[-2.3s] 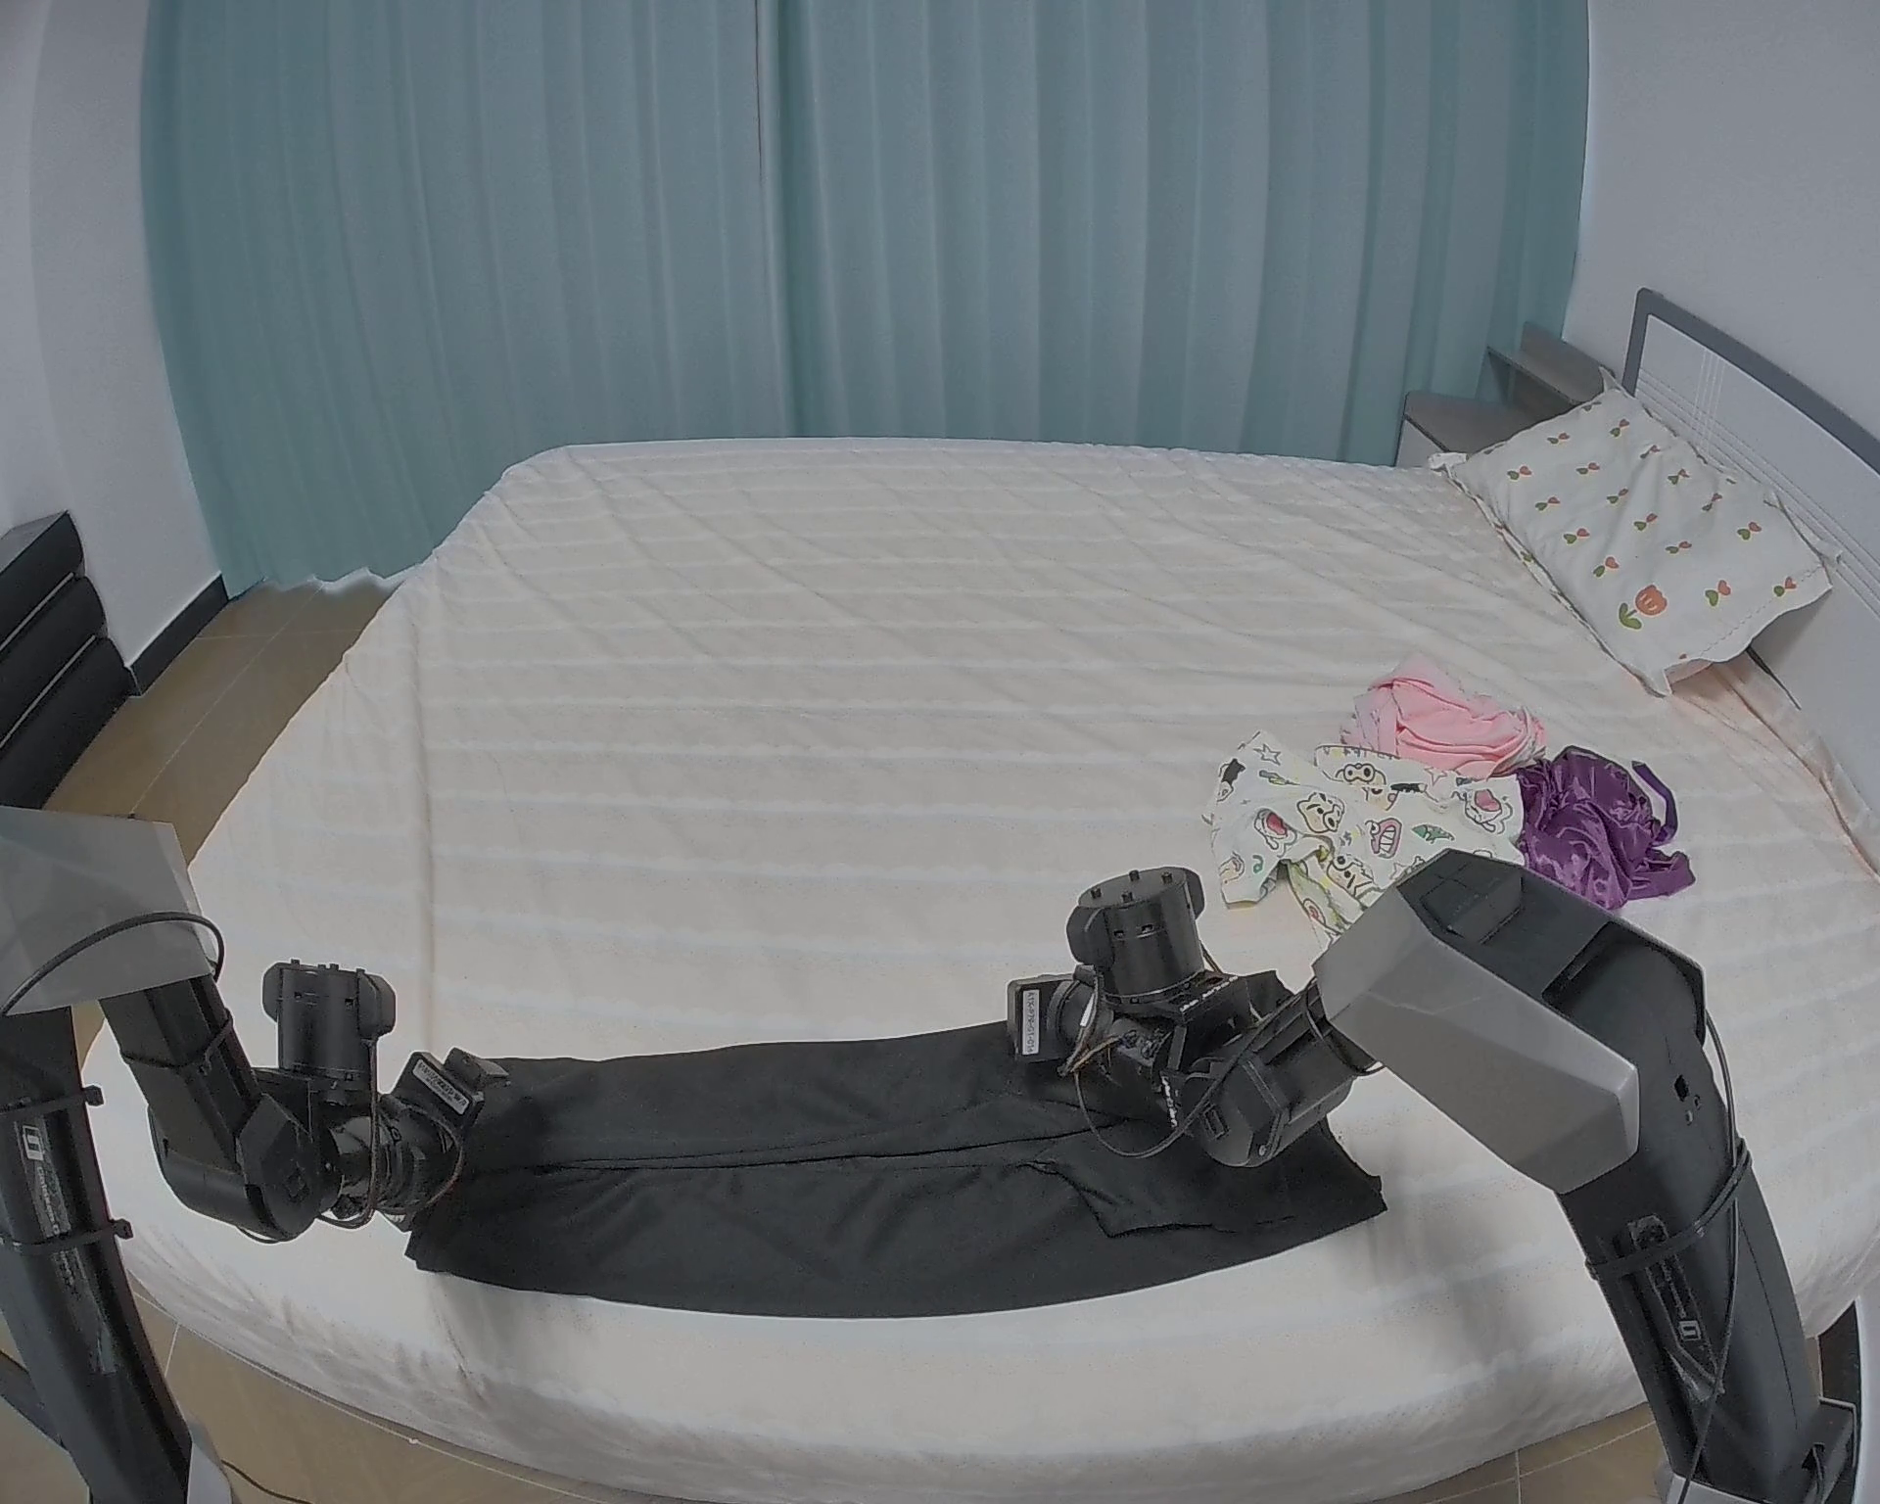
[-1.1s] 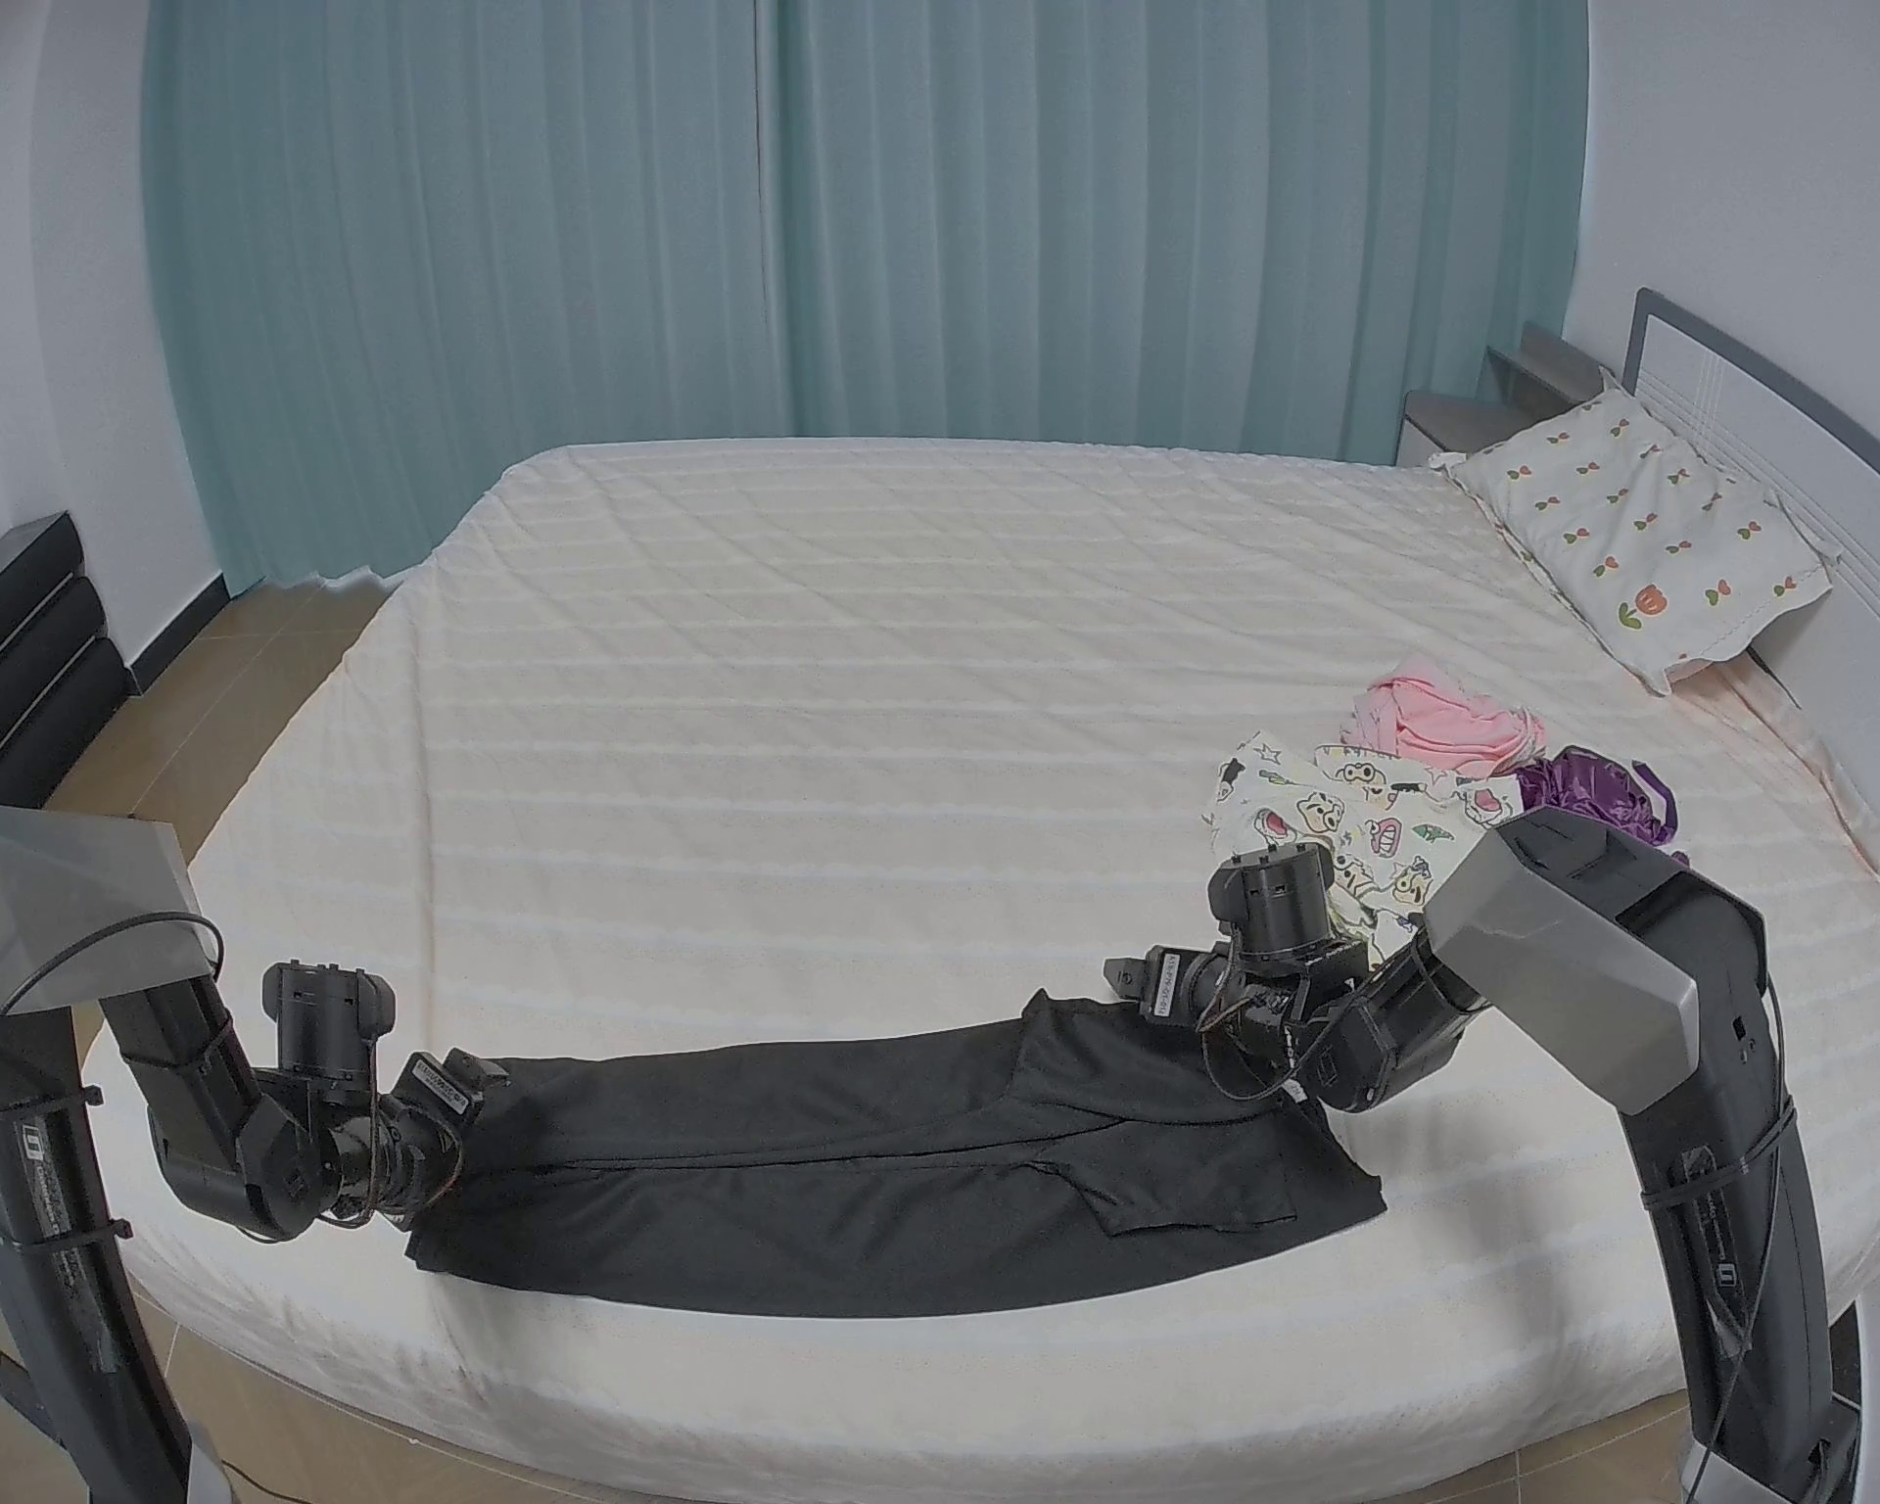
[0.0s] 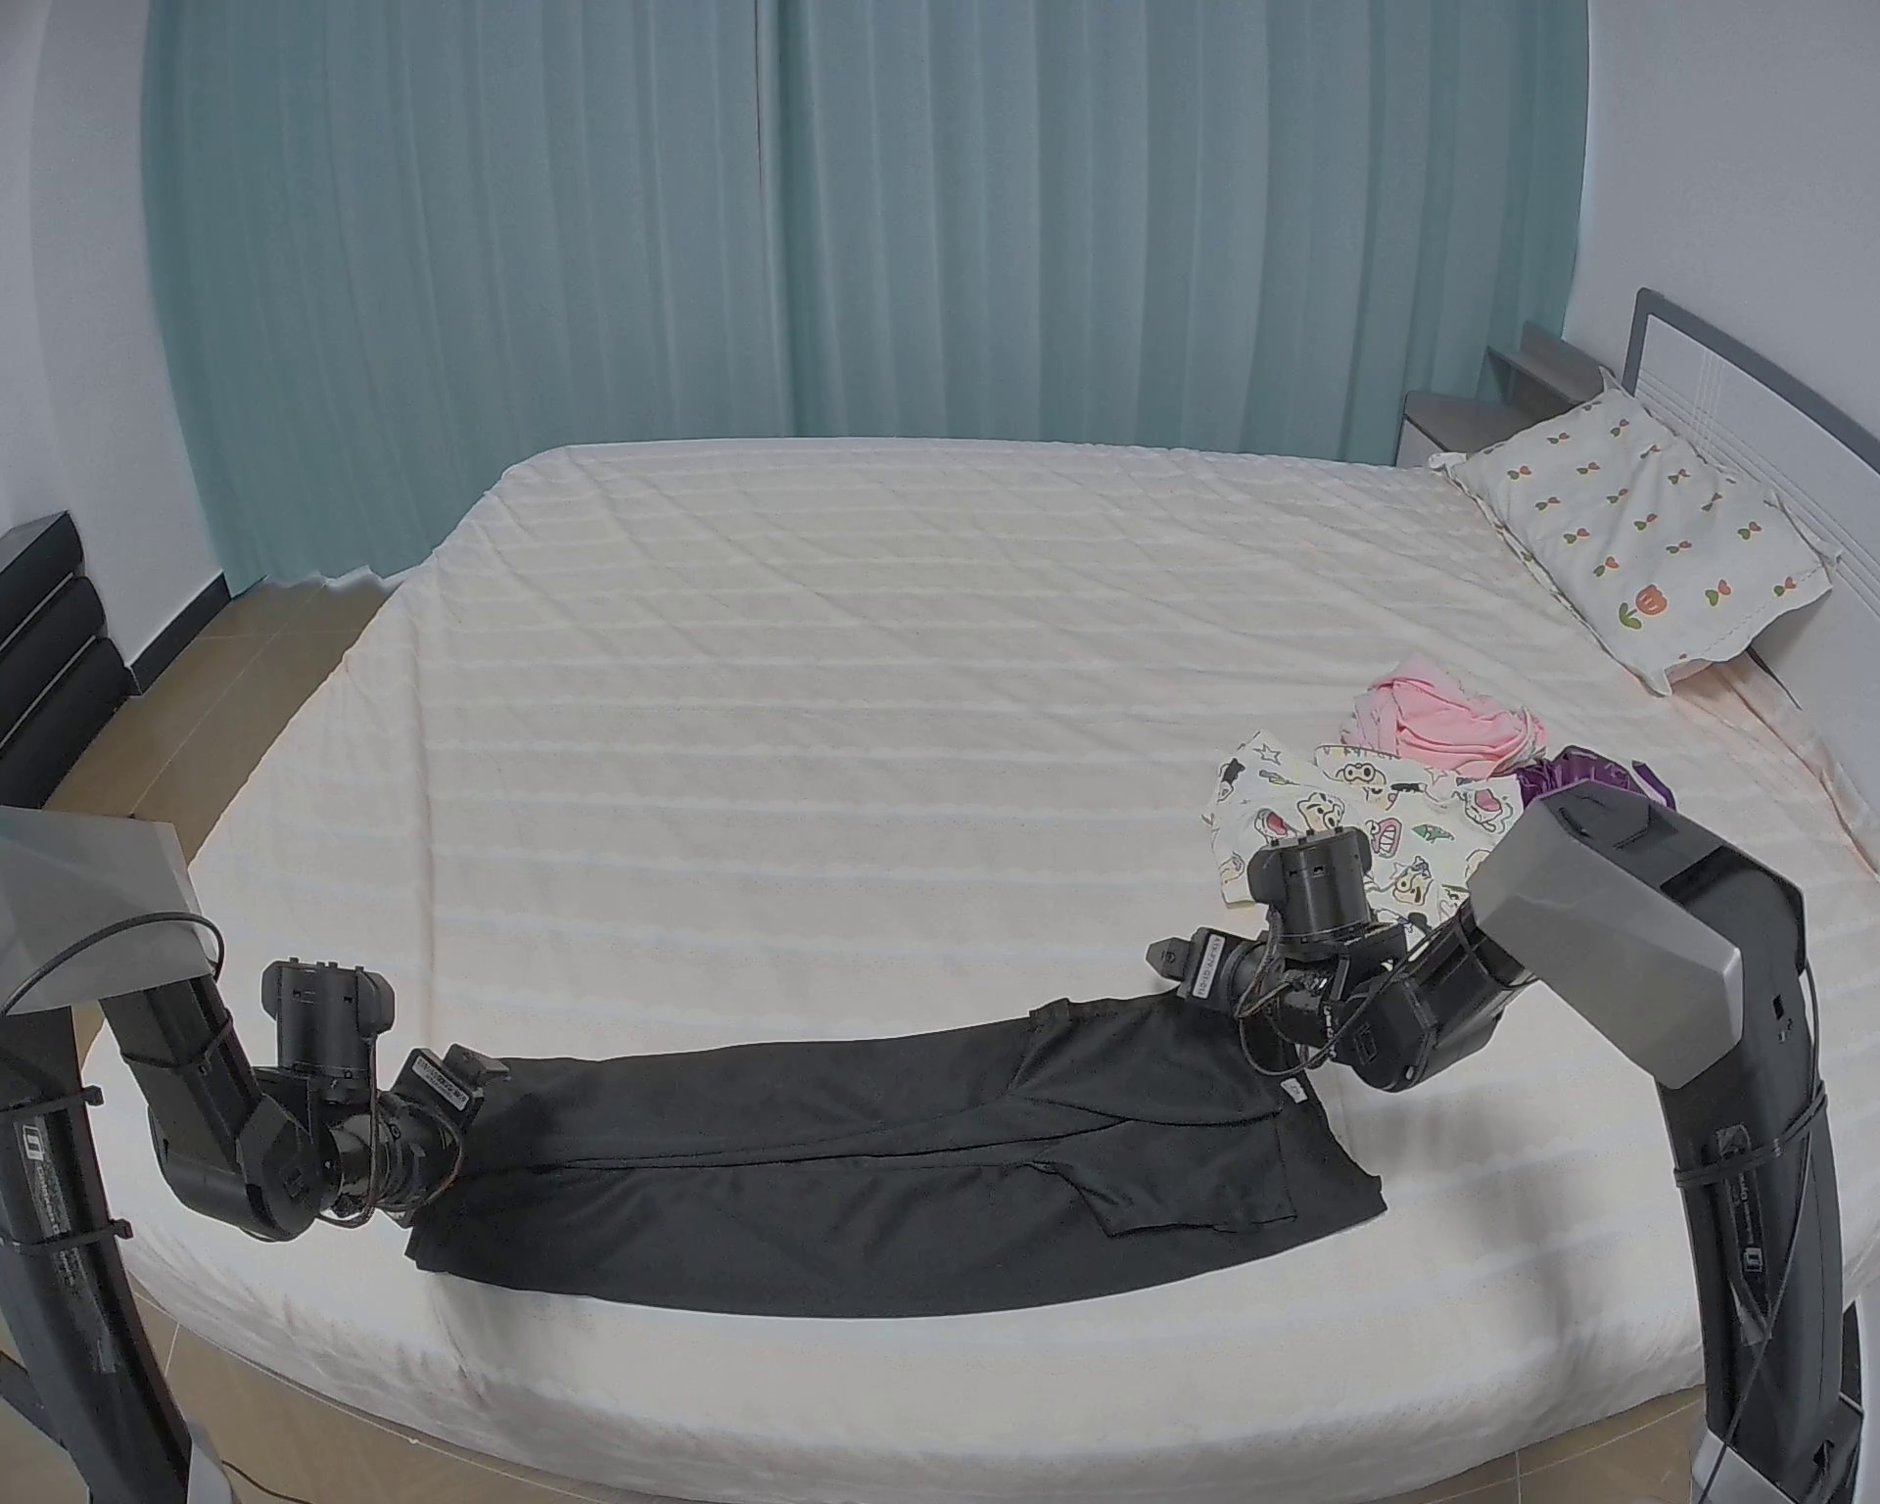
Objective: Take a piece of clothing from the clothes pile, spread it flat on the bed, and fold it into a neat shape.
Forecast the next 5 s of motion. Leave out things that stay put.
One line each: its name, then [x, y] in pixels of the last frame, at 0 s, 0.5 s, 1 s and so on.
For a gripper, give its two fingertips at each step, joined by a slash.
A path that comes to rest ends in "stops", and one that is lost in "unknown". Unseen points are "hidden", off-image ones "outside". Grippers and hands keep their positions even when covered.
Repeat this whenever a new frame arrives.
black trousers: [911, 1160] [911, 1157] [911, 1157] [911, 1157] [911, 1157] [908, 1158] [897, 1161] [875, 1164] [814, 1166] [796, 1166] [772, 1169]
robot's left gripper: [442, 1179]/[499, 1075] [438, 1170]/[493, 1066] [397, 1149]/[476, 1062] [433, 1105]/[524, 1046] [433, 1138]/[531, 1107] [447, 1153]/[543, 1132] [477, 1147]/[485, 1146] [417, 1110]/[424, 1108] [356, 1102]/[363, 1099] [334, 1110]/[341, 1107] [311, 1107]/[318, 1103]
robot's right gripper: [1158, 950]/[1263, 980] [1248, 993]/[1347, 1057] [1283, 1042]/[1364, 1115] [1277, 1078]/[1360, 1148] stops

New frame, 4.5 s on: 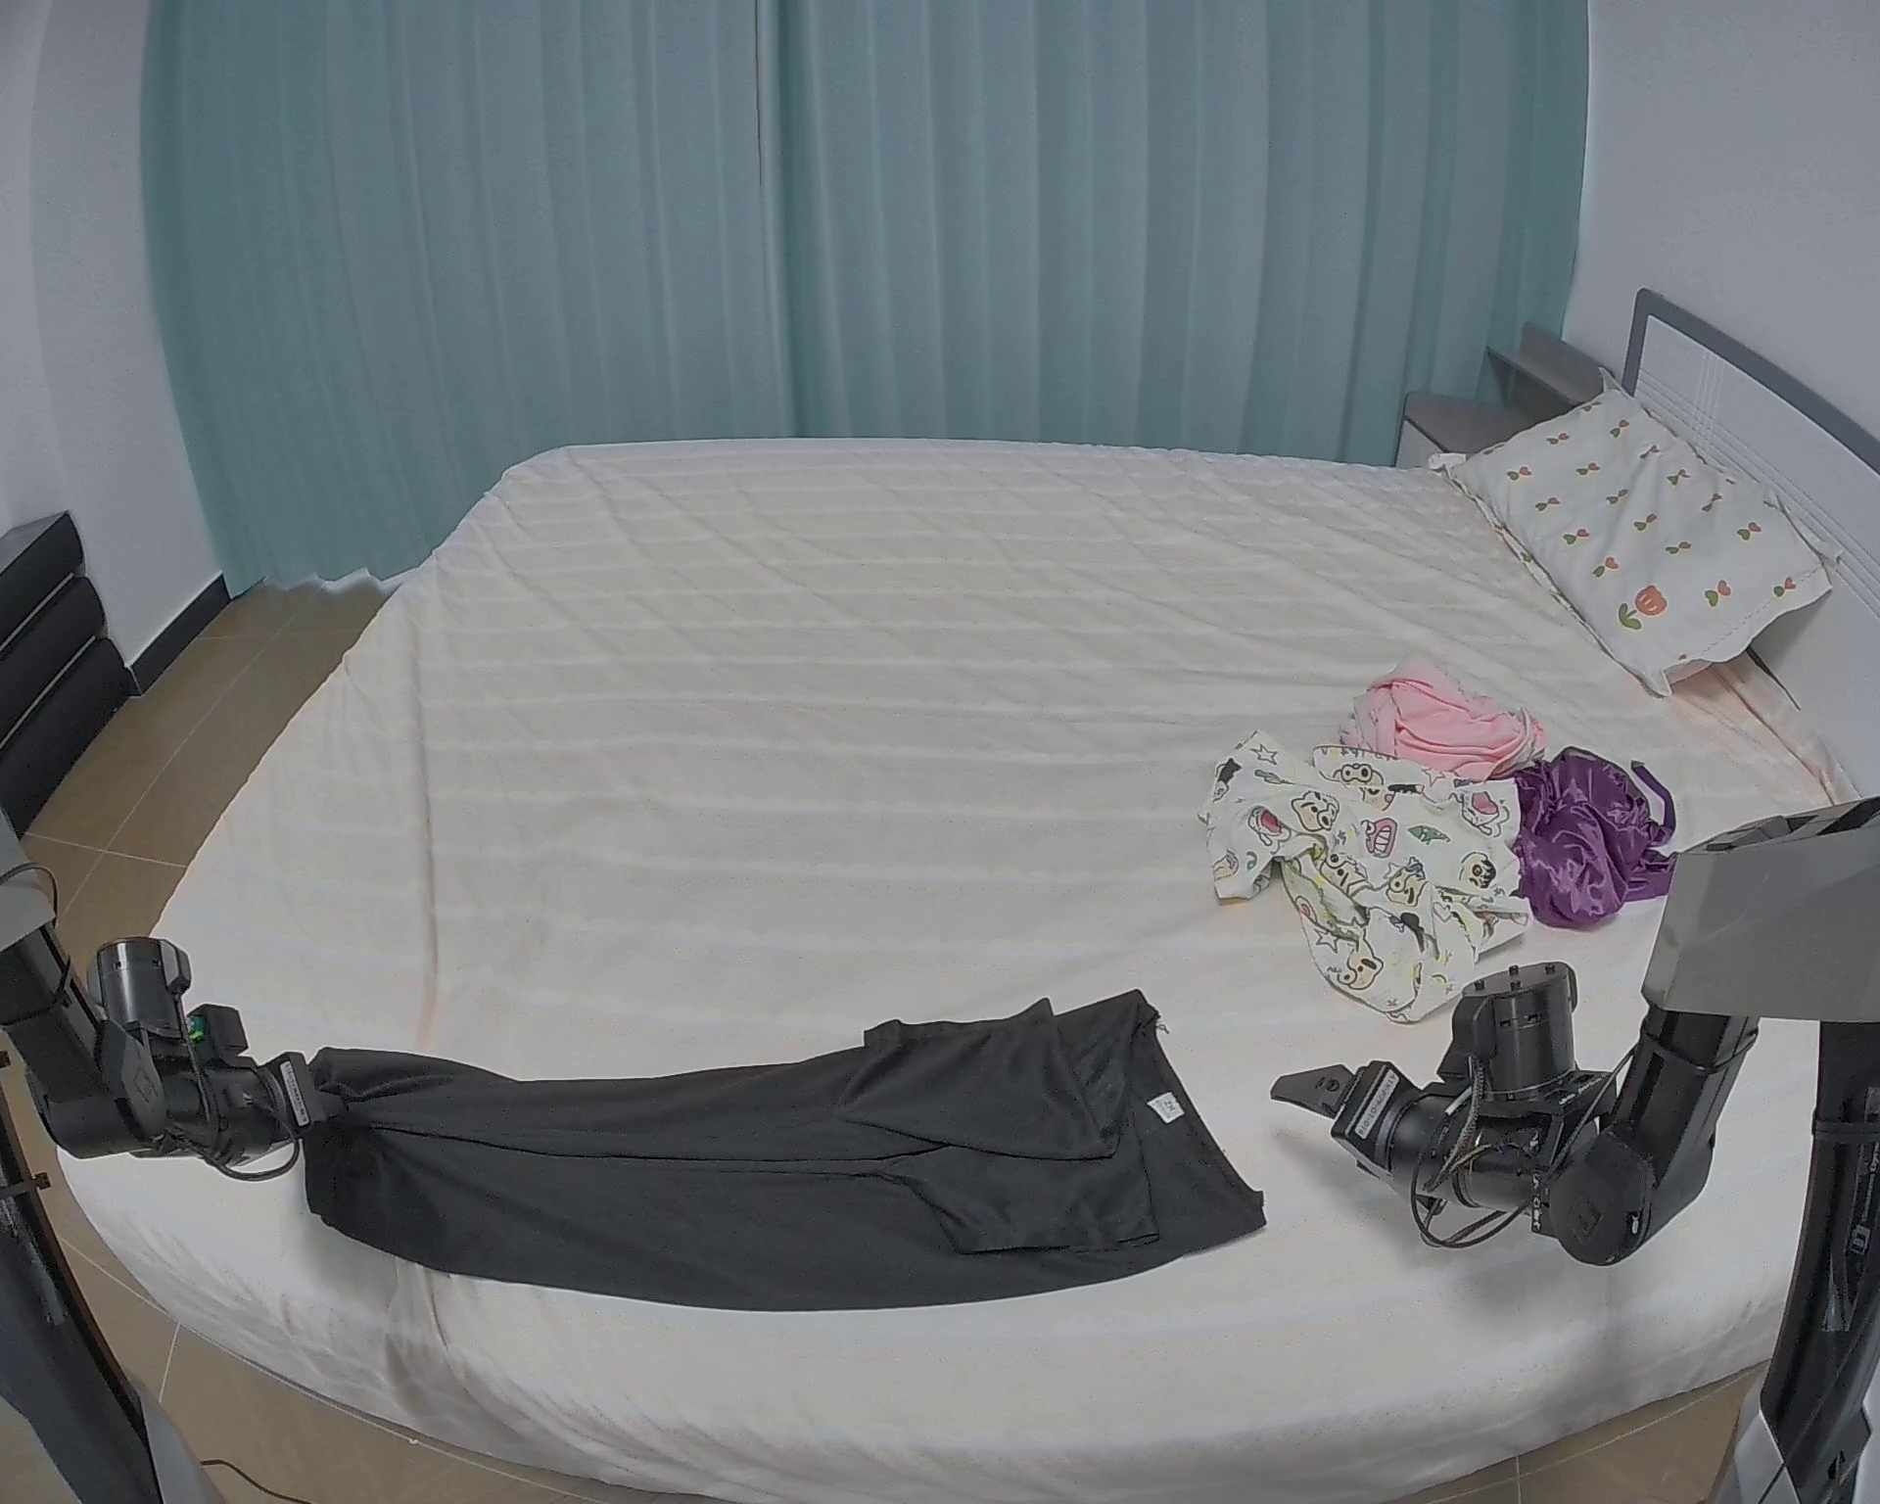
black trousers: [796, 1166] [772, 1169] [793, 1169] [785, 1167] [761, 1166] [687, 1163] [676, 1181] [682, 1165] [689, 1150] [696, 1134] [788, 1138]
robot's left gripper: [334, 1110]/[341, 1107] [311, 1107]/[318, 1103] [415, 1092]/[424, 1088] [510, 1083]/[521, 1079] [585, 1073]/[597, 1069] [697, 1068]/[709, 1063] [761, 1067]/[776, 1061] [755, 1081]/[879, 1006] [660, 1196]/[775, 1104] [595, 1210]/[693, 1106] [536, 1199]/[615, 1086]
robot's right gripper: [1281, 1084]/[1363, 1155] [1280, 1084]/[1362, 1154] [1277, 1085]/[1358, 1155] [1274, 1085]/[1356, 1155] [1275, 1086]/[1356, 1155] [1273, 1091]/[1354, 1160] [1269, 1098]/[1351, 1166] [1268, 1100]/[1350, 1168] [1267, 1101]/[1350, 1169] [1257, 1108]/[1342, 1174] [1203, 1080]/[1302, 1135]

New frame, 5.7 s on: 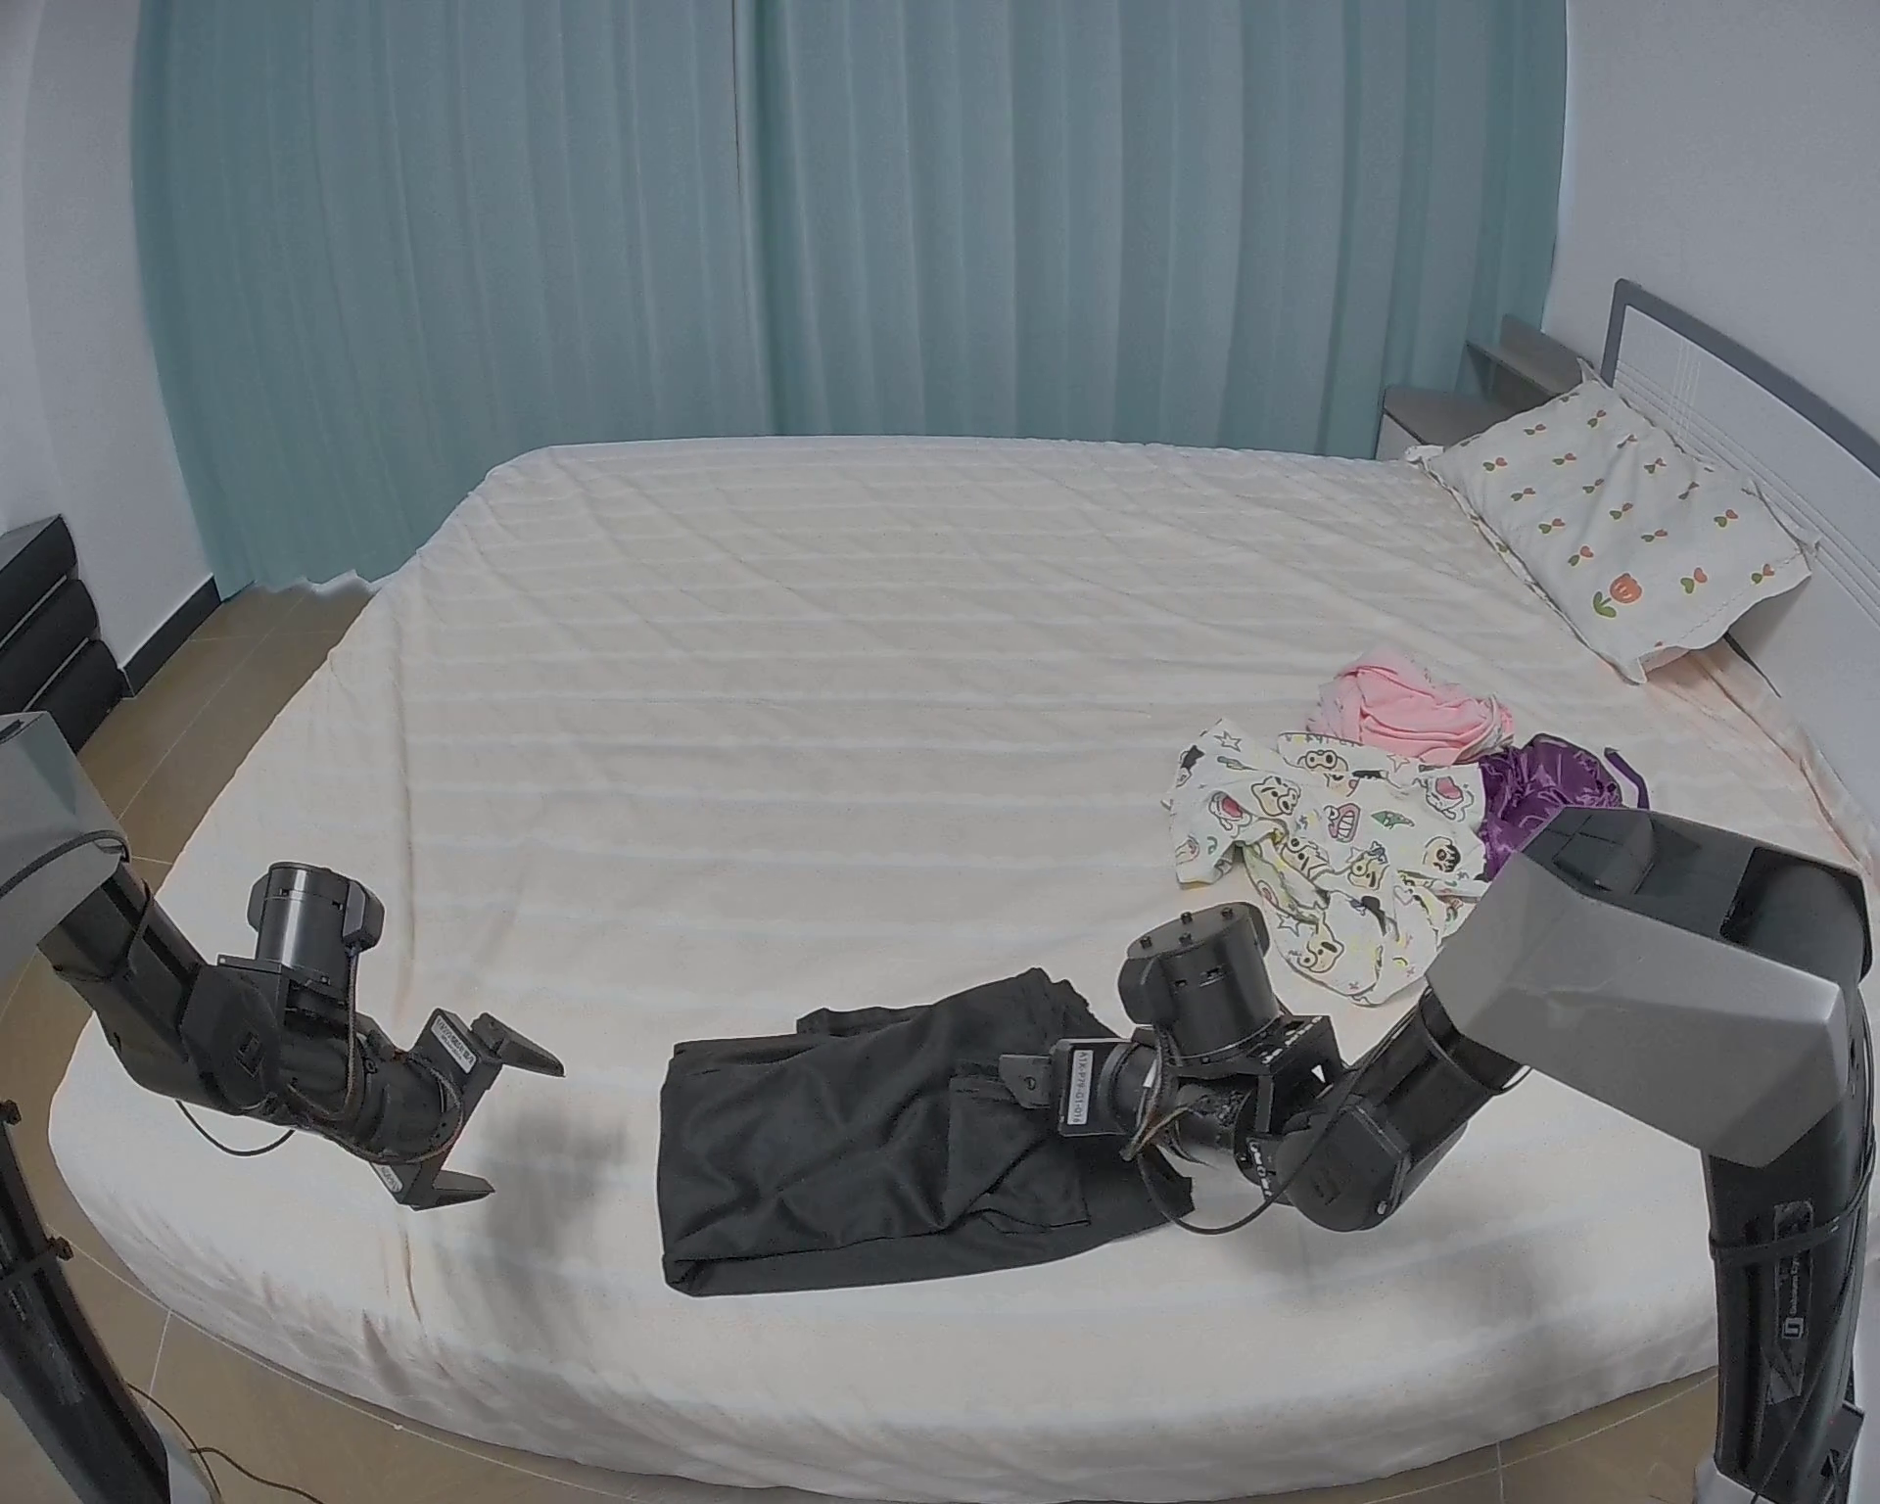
black trousers: [916, 1143] [1014, 1157] stops
robot's right gripper: [1015, 1058]/[1149, 1057] [1006, 1062]/[1141, 1034] [1102, 1062]/[1111, 1060] [1175, 1095]/[1182, 1094] [1250, 1139]/[1257, 1138] [1214, 1162]/[1310, 1142] [1152, 1004]/[1271, 1022] [1105, 982]/[1179, 1002] [1162, 974]/[1168, 977] [1194, 974]/[1199, 977] [1188, 966]/[1224, 984]

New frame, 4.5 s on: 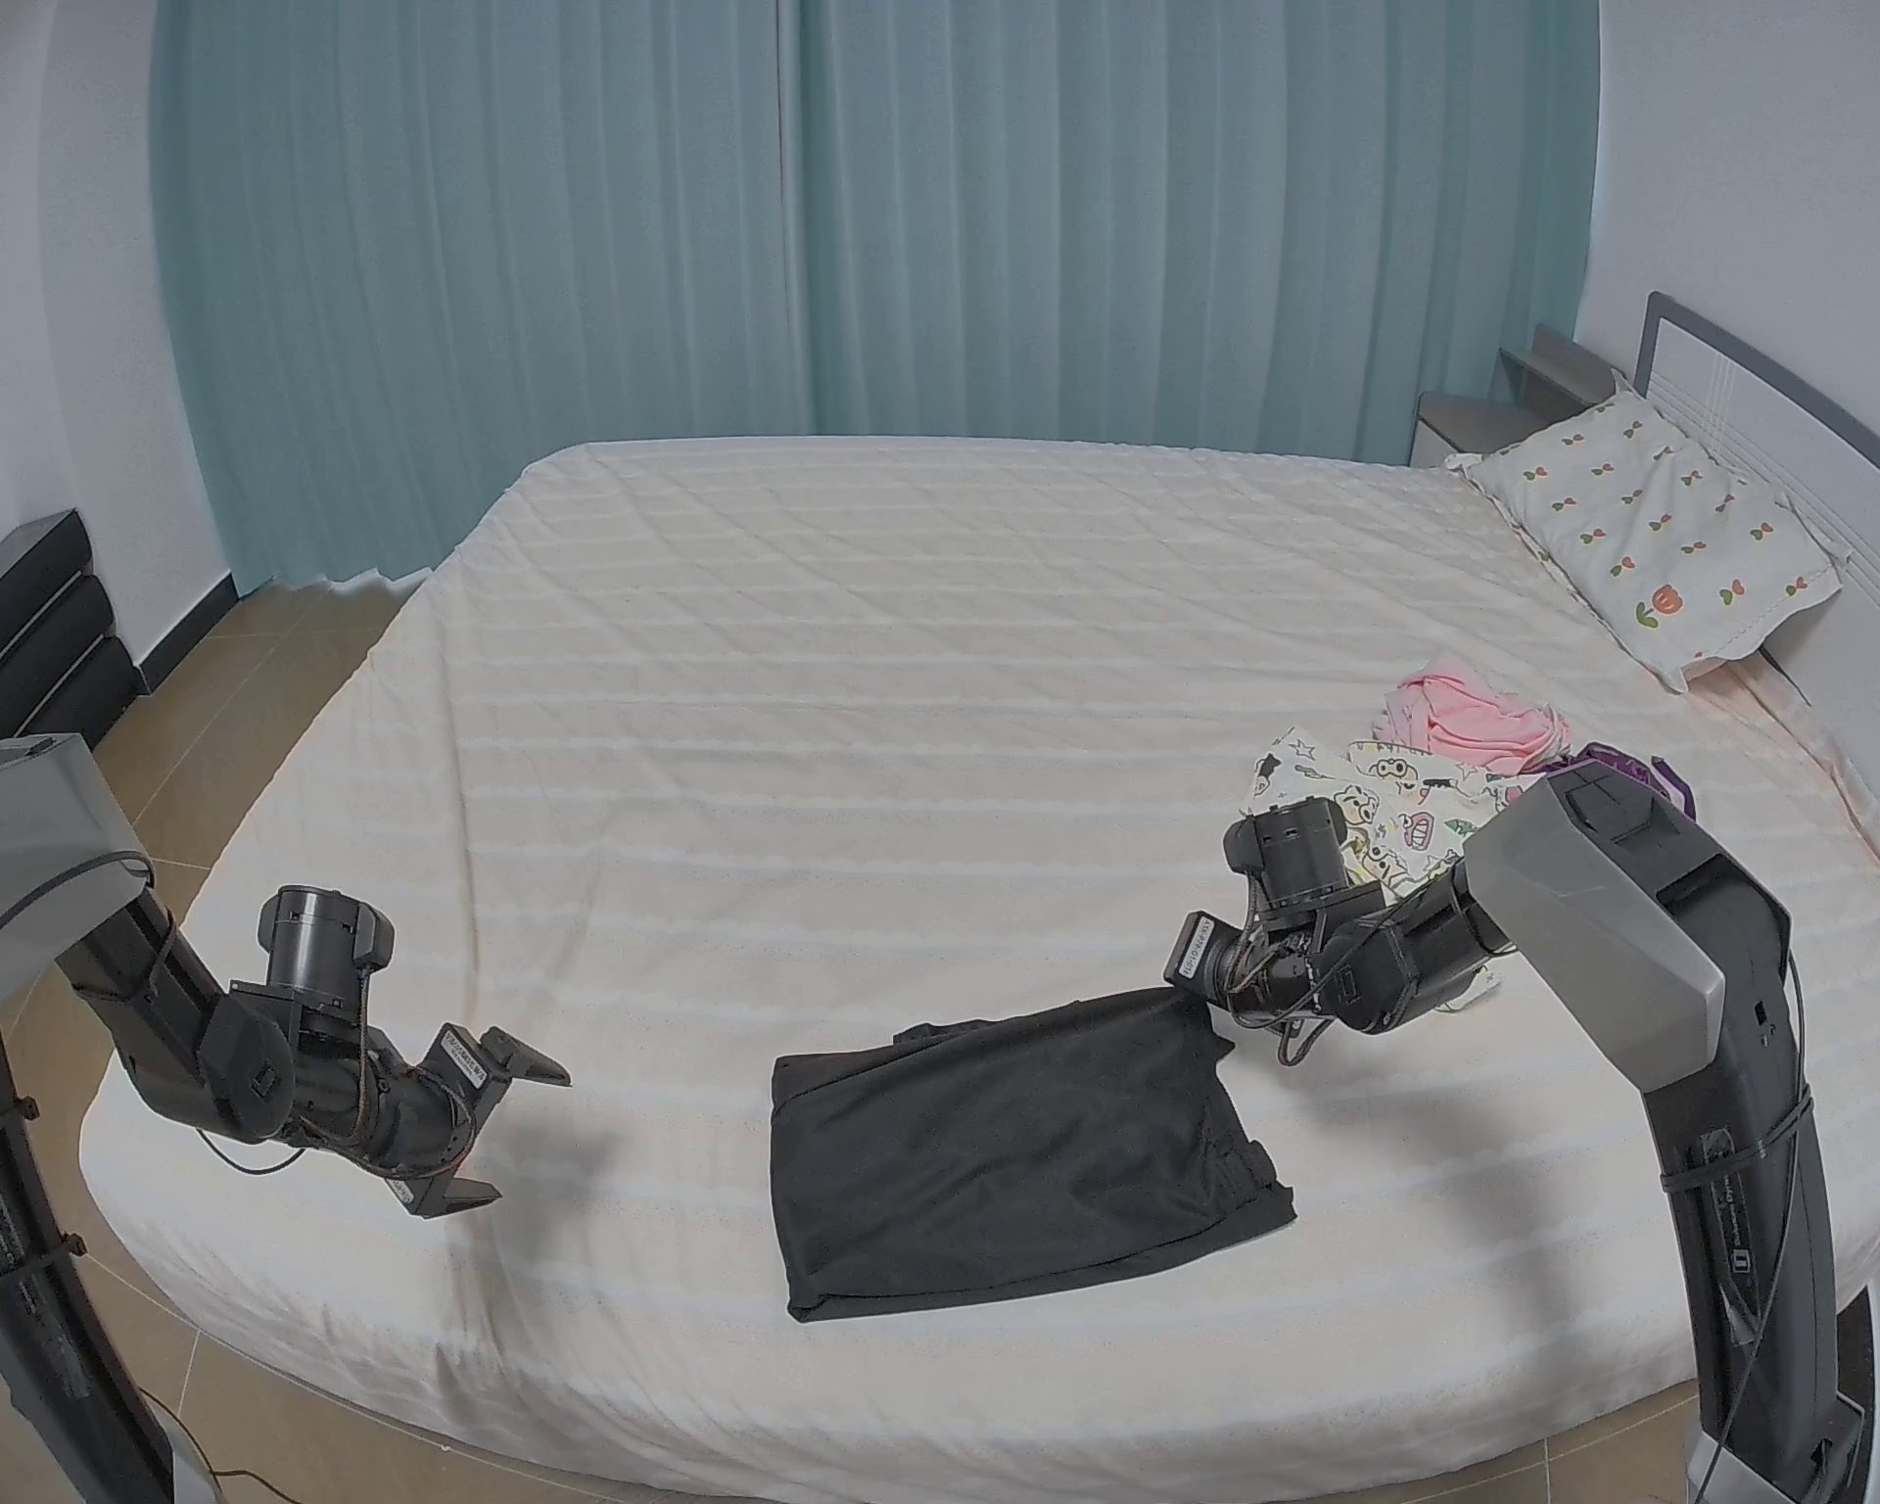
black trousers: [1019, 1157] [1019, 1157] [1019, 1157] [1019, 1157] [1019, 1157] [1022, 1157] [1022, 1157] [1019, 1157] [1024, 1160] [1044, 1167] [1075, 1175]
robot's right gripper: [1194, 974]/[1199, 977] [1188, 966]/[1224, 984] [1177, 989]/[1278, 1034] [1171, 1119]/[1267, 1122] [1250, 1156]/[1255, 1155] [1219, 1158]/[1317, 1150] [1160, 1110]/[1259, 1103] [1102, 1114]/[1192, 1098] [1032, 1126]/[1118, 1106] [1082, 1126]/[1095, 1124] [1174, 1145]/[1187, 1146]

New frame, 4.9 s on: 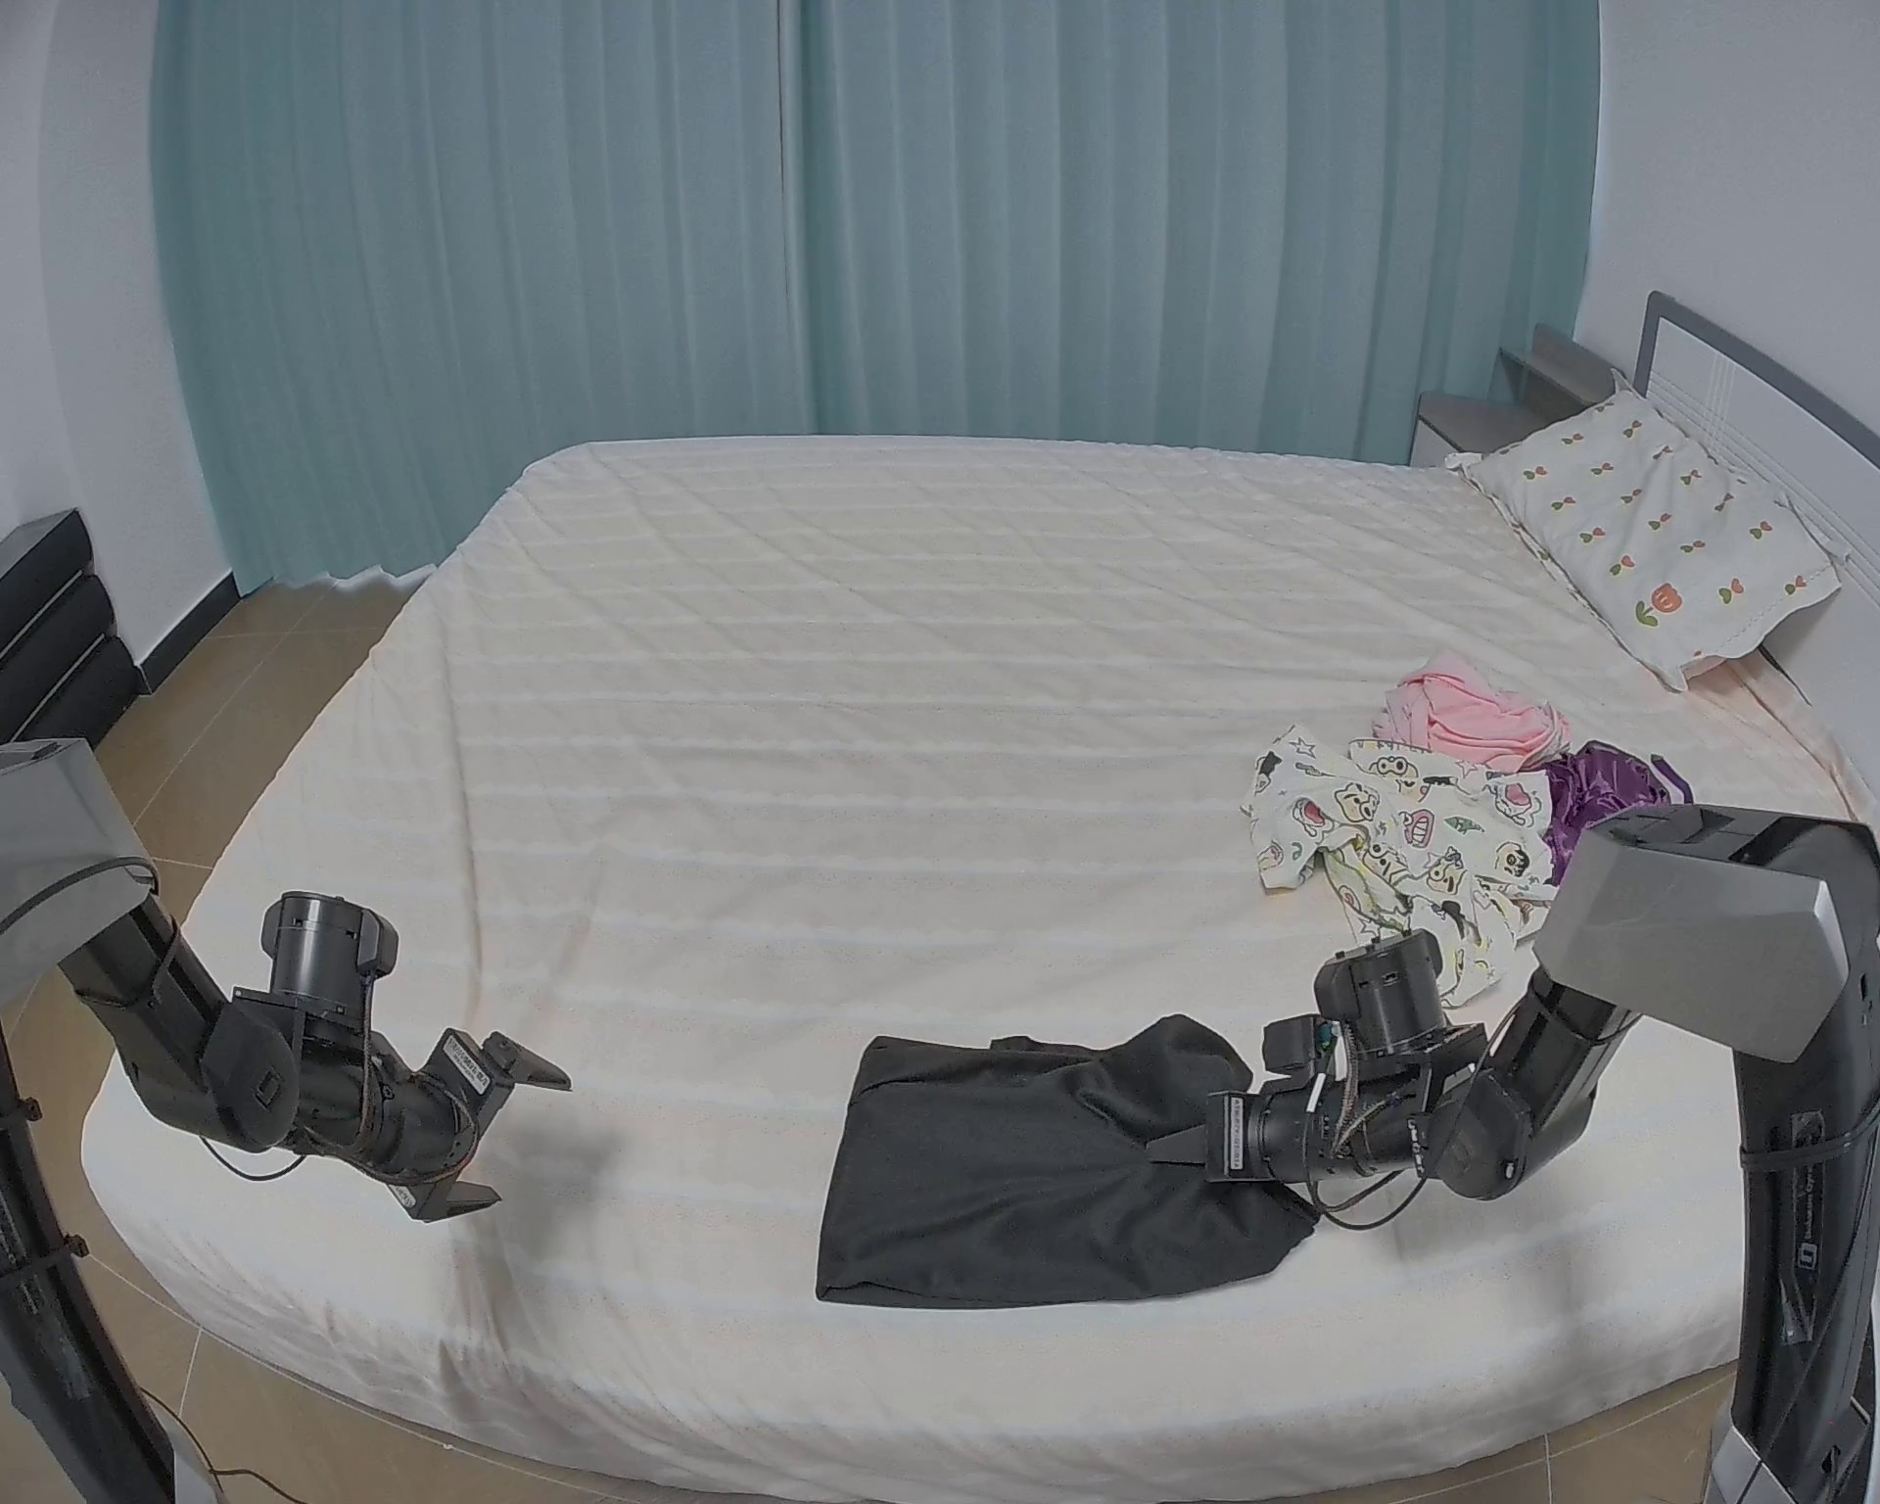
black trousers: [1061, 1172] [1131, 1187] [1169, 1193] [1173, 1198] [1161, 1205] [1134, 1215] [1134, 1224] [1136, 1226] [1135, 1205] [1132, 1171] [1129, 1138]
robot's right gripper: [1152, 1145]/[1165, 1145] [1237, 1154]/[1249, 1155] [1273, 1149]/[1284, 1151] [1281, 1156]/[1292, 1158] [1281, 1157]/[1292, 1158] [1255, 1151]/[1332, 1160] [1294, 1078]/[1368, 1109] [1321, 1087]/[1324, 1090] [1340, 1045]/[1350, 1052] [1335, 1077]/[1404, 1105] [1326, 1171]/[1401, 1166]

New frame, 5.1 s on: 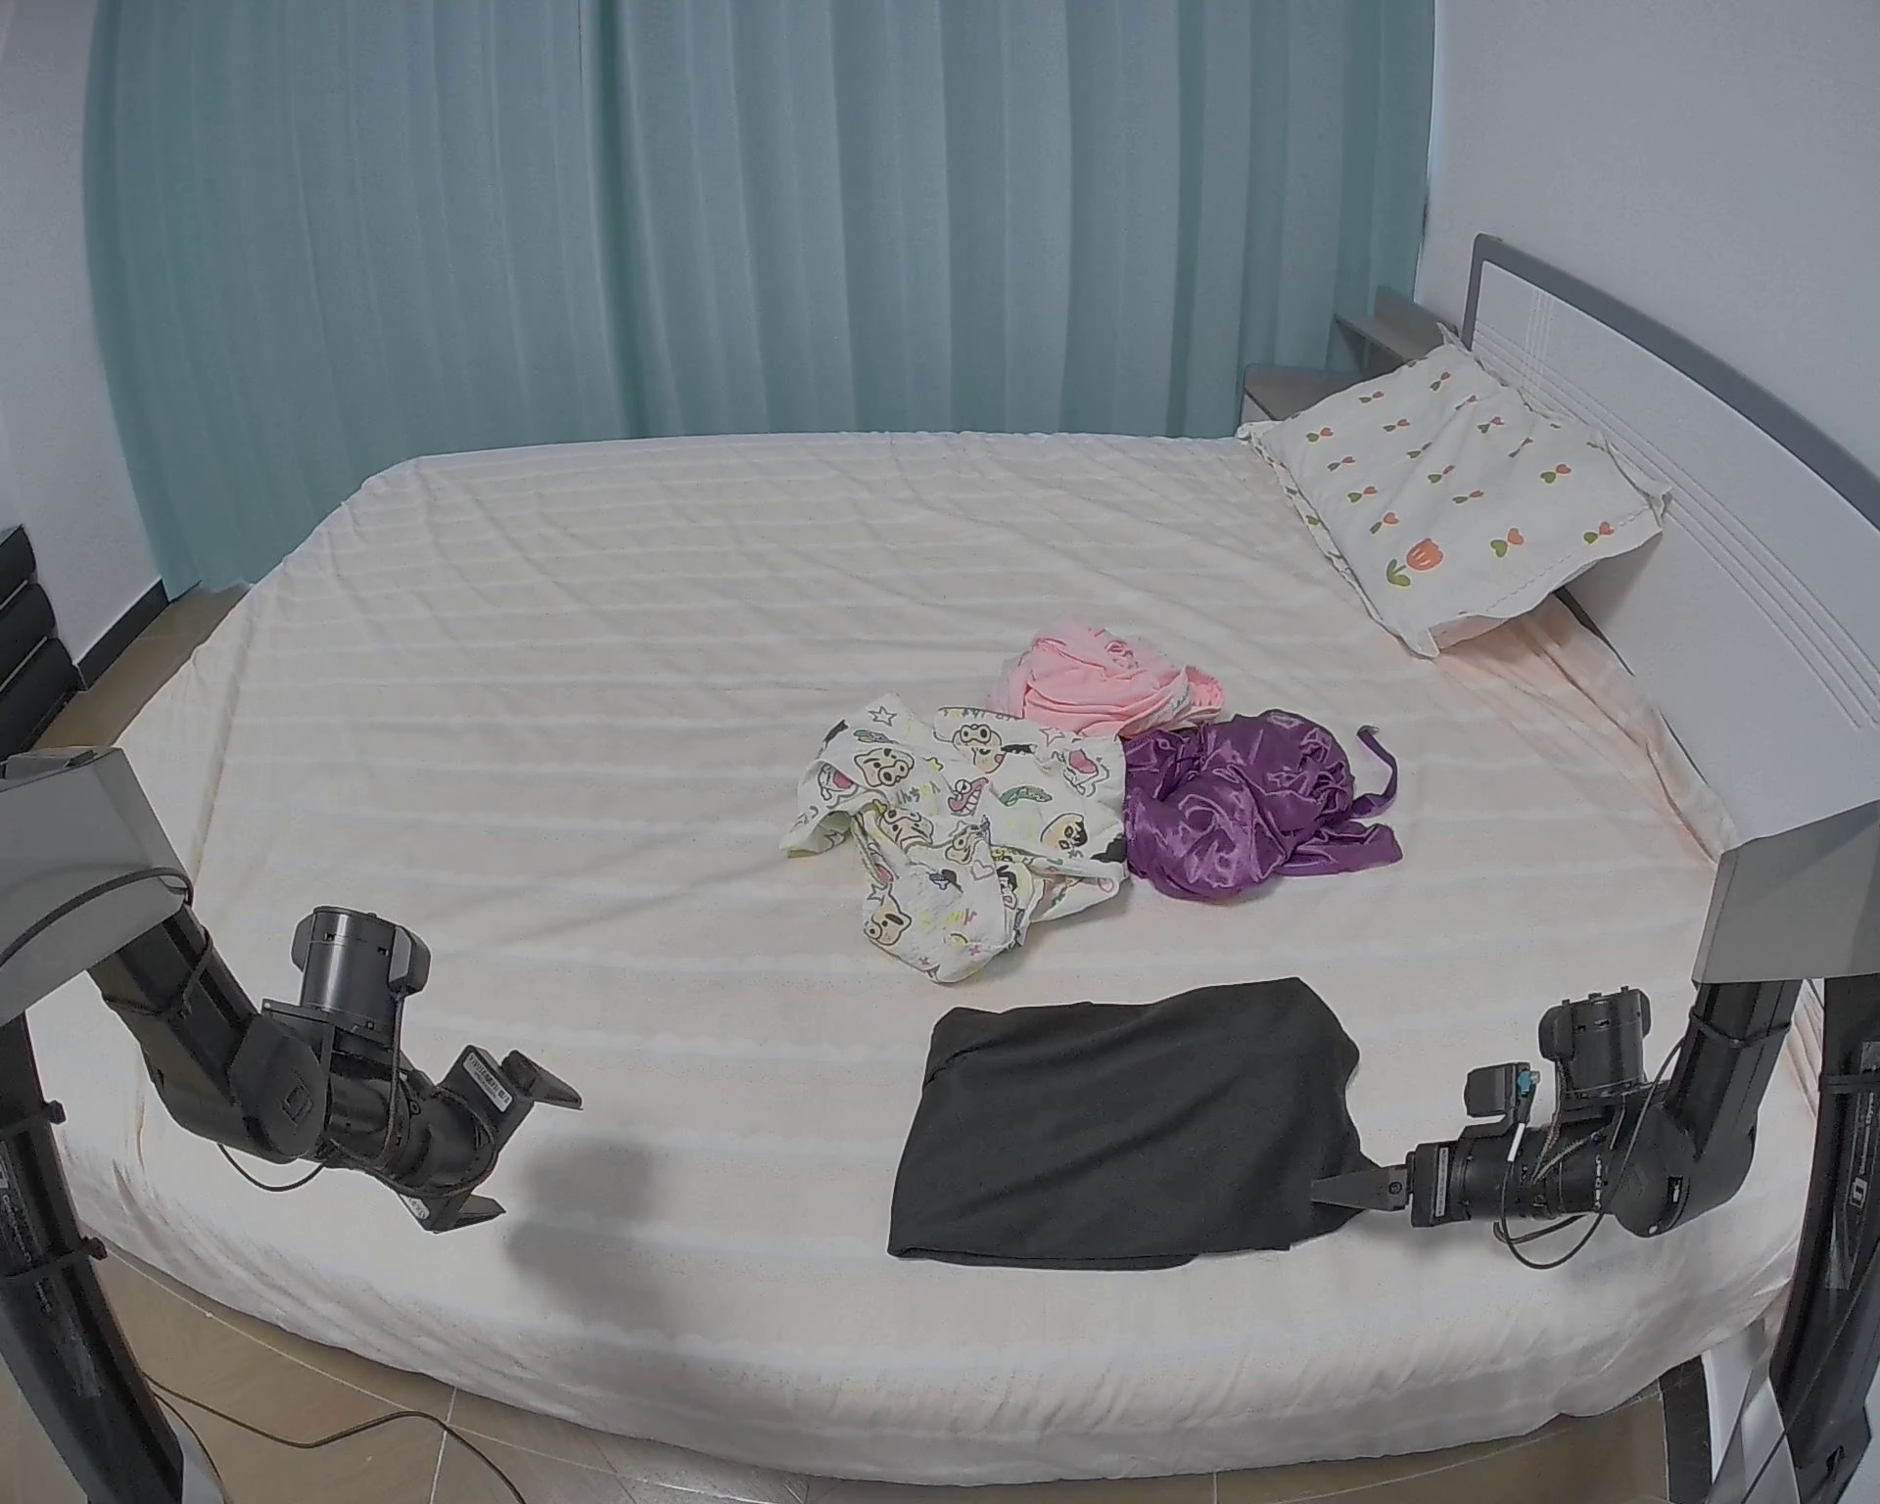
black trousers: [1128, 1131] [1136, 1131] [1141, 1131] [1136, 1132] [1086, 1137] [1011, 1146] [991, 1156] stops
robot's left gripper: [499, 1204]/[574, 1102] [500, 1204]/[574, 1102] [499, 1205]/[574, 1103] [500, 1201]/[575, 1098] [505, 1200]/[580, 1097] [547, 1195]/[621, 1087] [551, 1198]/[626, 1092] [556, 1183]/[630, 1075] [586, 1078]/[639, 964] [589, 1115]/[640, 1002] [589, 1121]/[641, 1009]
robot's right gripper: [1317, 1183]/[1392, 1175] [1370, 1202]/[1375, 1201] [1398, 1213]/[1410, 1210] [1360, 1209]/[1439, 1187] [1337, 1141]/[1416, 1154] [1225, 1041]/[1306, 1082] [1211, 1075]/[1227, 1084] [1223, 1074]/[1228, 1077] [1183, 1050]/[1262, 1094] [1160, 1022]/[1204, 1054] [1195, 1022]/[1199, 1025]

